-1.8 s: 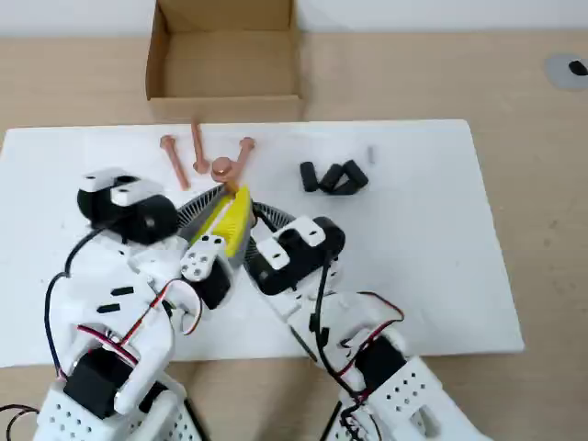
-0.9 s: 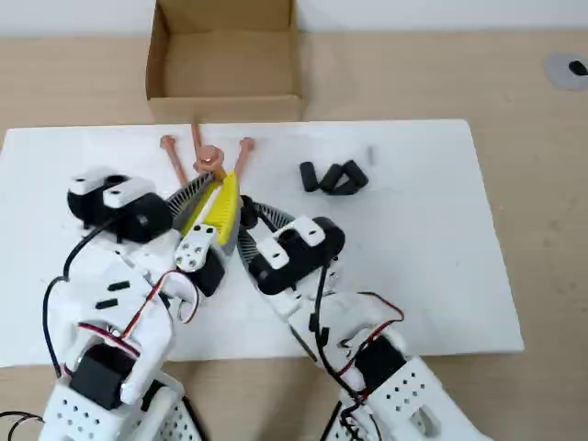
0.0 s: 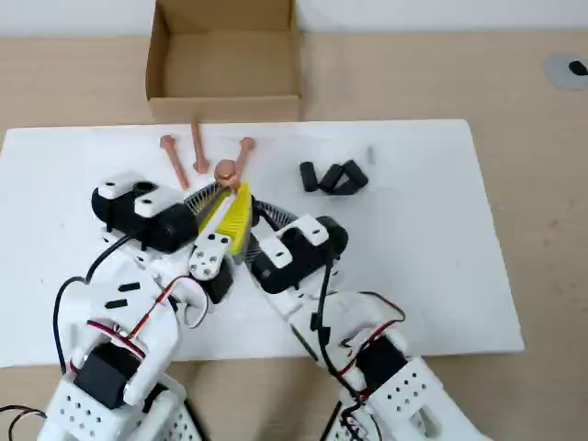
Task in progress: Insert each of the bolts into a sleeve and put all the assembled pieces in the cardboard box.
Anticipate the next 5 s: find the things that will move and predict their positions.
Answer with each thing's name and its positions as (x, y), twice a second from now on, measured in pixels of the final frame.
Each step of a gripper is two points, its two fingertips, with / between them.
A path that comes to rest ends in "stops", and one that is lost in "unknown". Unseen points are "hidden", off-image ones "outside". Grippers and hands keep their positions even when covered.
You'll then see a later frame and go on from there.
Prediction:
copper bolt: (231, 185) (236, 186) (240, 192) (241, 195) (246, 207) (257, 147) hidden hidden hidden hidden hidden
left gripper: (226, 183)/(246, 182) (229, 184)/(249, 184) (229, 179)/(249, 181) (224, 182)/(244, 188) (172, 178)/(207, 179) (107, 183)/(148, 174) (91, 199)/(130, 189) (99, 208)/(137, 202) (101, 212)/(139, 205) (102, 215)/(142, 204) (106, 199)/(144, 175)
right gripper: (243, 218)/(256, 200) (243, 218)/(256, 200) (241, 219)/(255, 203) (240, 220)/(254, 203) (238, 220)/(255, 203) (248, 157)/(265, 143) (252, 72)/(269, 64) (252, 54)/(269, 48) (254, 68)/(274, 60) (257, 70)/(294, 57) (282, 77)/(318, 62)

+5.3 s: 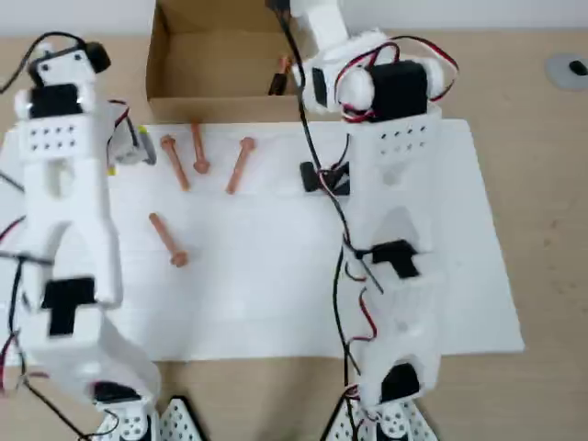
copper bolt: (175, 162) (175, 162) (175, 162) (173, 163) (169, 165) (155, 166) (172, 138) (157, 175) (138, 190) (131, 193) (127, 195)
left gripper: (110, 172)/(145, 136) (133, 158)/(169, 128) (149, 152)/(186, 128) (153, 154)/(184, 135) (153, 152)/(172, 140) (144, 152)/(159, 144) (162, 119)/(179, 113) (145, 146)/(164, 133) (129, 183)/(146, 176) (122, 191)/(140, 187) (118, 193)/(136, 188)
right gripper: (305, 85)/(340, 71) (311, 121)/(345, 101) (323, 153)/(355, 129) (338, 172)/(369, 146) (342, 180)/(372, 154) (343, 182)/(372, 156) (337, 176)/(368, 153) (309, 172)/(342, 152) (297, 174)/(330, 159) stops

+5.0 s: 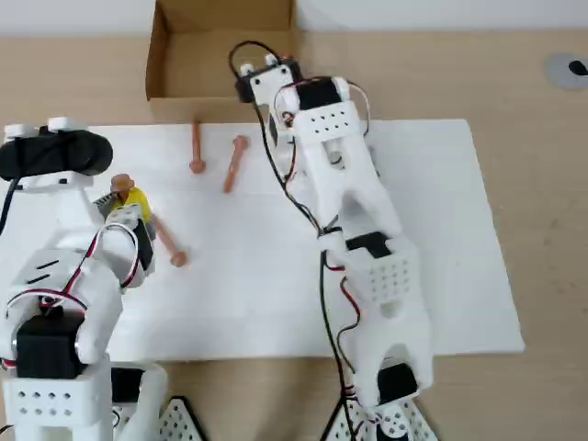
copper bolt: (127, 195) (131, 205) (131, 205) (127, 204) (111, 202) (88, 198) (73, 189) (75, 172) (139, 166) (166, 184) (196, 194)
black sleeve: hidden (325, 171) (325, 175) (327, 177) (325, 143) (314, 54) hidden hidden (221, 222) (224, 225) (226, 226)
left gripper: (118, 193)/(136, 188) (123, 204)/(141, 199) (123, 204)/(141, 199) (118, 203)/(135, 198) (101, 201)/(119, 194) (78, 198)/(96, 191) (63, 188)/(81, 178) (64, 170)/(82, 158) (128, 163)/(146, 154) (154, 180)/(174, 175) (183, 186)/(205, 184)
right gripper: (294, 171)/(327, 156) (315, 163)/(347, 151) (315, 181)/(346, 169) (318, 182)/(340, 172) (318, 149)/(335, 138) (308, 62)/(326, 50) (269, 126)/(291, 110) (224, 210)/(242, 195) (211, 228)/(229, 211) stops

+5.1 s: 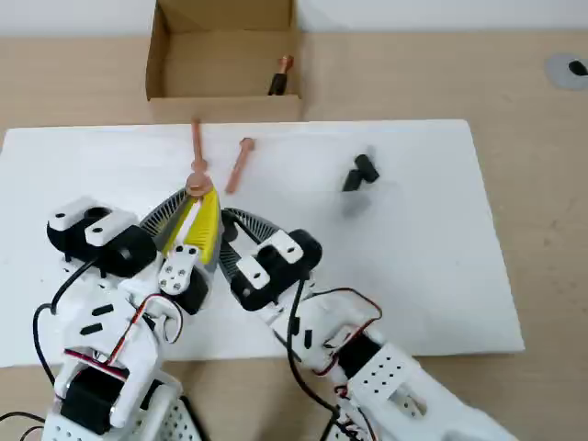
copper bolt: (202, 196) (202, 193) (196, 184) (198, 187) (208, 198) (213, 206) (219, 218) (234, 210) hidden hidden hidden
black sleeve: (227, 226) (227, 226) (226, 226) (227, 226) (228, 227) (227, 227) (226, 228) (237, 213) hidden hidden hidden
left gripper: (190, 186)/(211, 186) (189, 183)/(212, 182) (182, 176)/(207, 174) (185, 179)/(209, 177) (196, 189)/(219, 190) (199, 195)/(232, 198) (198, 202)/(239, 207) (158, 199)/(204, 203) (111, 193)/(156, 188) (94, 194)/(133, 180) (94, 199)/(132, 183)
right gripper: (214, 229)/(231, 209) (214, 229)/(231, 209) (214, 229)/(231, 209) (215, 229)/(231, 208) (218, 228)/(233, 207) (217, 228)/(233, 208) (217, 229)/(233, 209) (224, 212)/(243, 193) (241, 153)/(261, 139) (259, 83)/(276, 74) (262, 74)/(279, 67)

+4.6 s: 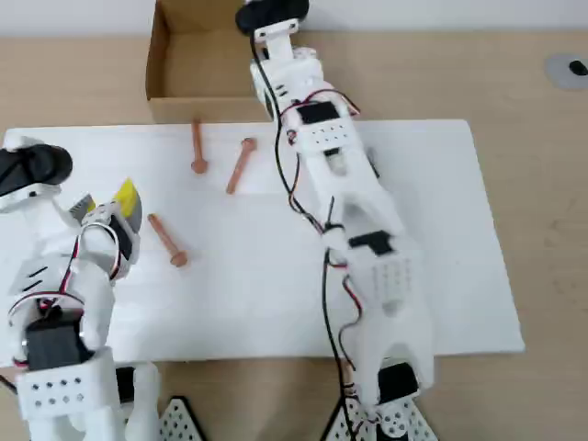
copper bolt: hidden hidden hidden (248, 71) (260, 73) (275, 77) stops
black sleeve: hidden hidden hidden (246, 76) (257, 79) (270, 83) (270, 83) (270, 83) (270, 83) (270, 83) hidden
copper bolt: (241, 165) (241, 165) (242, 165) (242, 165) (242, 165) (242, 165) (242, 165) (240, 165) (235, 166) (236, 135) (254, 123)
left gripper: (90, 194)/(129, 178) (95, 200)/(133, 185) (99, 218)/(137, 193) (98, 206)/(126, 160) (142, 173)/(175, 139) (194, 148)/(233, 130) (219, 155)/(259, 141) (225, 157)/(259, 145) (231, 153)/(252, 147) (230, 121)/(248, 118) (250, 96)/(272, 94)
right gripper: (263, 69)/(279, 62) (262, 75)/(278, 68) (260, 75)/(298, 61) (271, 74)/(310, 58) (324, 85)/(362, 71) (378, 103)/(415, 91) (395, 131)/(433, 116) (416, 151)/(454, 136) (418, 166)/(457, 150) (403, 179)/(440, 160) (381, 172)/(415, 151)

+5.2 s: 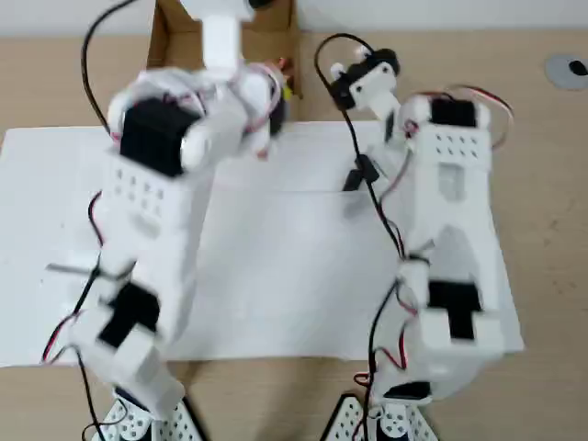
copper bolt: (265, 129) (206, 165) (174, 194) (153, 217) (138, 238) (126, 245) (120, 243) (121, 244) (117, 251) (93, 271) (76, 279)
copper bolt: hidden (198, 148) (198, 148) (198, 148) (198, 148) (198, 148) (198, 148) (212, 158) (150, 154) (127, 142) (125, 139)
copper bolt: hidden hidden hidden (168, 241) (168, 241) (168, 241) (168, 241) (176, 246) stops
black sleeve: (353, 180) (353, 180) (353, 180) (353, 180) (336, 180) (312, 178) (309, 177) (252, 164) (173, 167) (145, 169) (143, 170)
black sleeve: (367, 168) (367, 168) (367, 168) (367, 168) hidden hidden hidden (354, 83) hidden hidden hidden
black sleeve: (355, 205) (355, 205) (355, 205) (355, 205) (356, 207) (356, 209) (356, 210) (356, 208) (354, 209) hidden (336, 230)
left gripper: (263, 95)/(288, 92) (198, 160)/(219, 158) (166, 198)/(185, 196) (145, 217)/(166, 215) (128, 239)/(152, 236) (114, 247)/(141, 242) (108, 246)/(135, 240) (109, 247)/(136, 241) (105, 254)/(131, 248) (80, 275)/(108, 266) (63, 284)/(92, 272)
right gripper: (372, 164)/(405, 142) (358, 165)/(389, 144) (352, 166)/(383, 145) (353, 173)/(384, 151) (355, 180)/(382, 159) (357, 182)/(379, 164) (356, 179)/(371, 165) (349, 99)/(365, 84) (332, 154)/(352, 139) (327, 217)/(353, 193) (329, 233)/(355, 207)

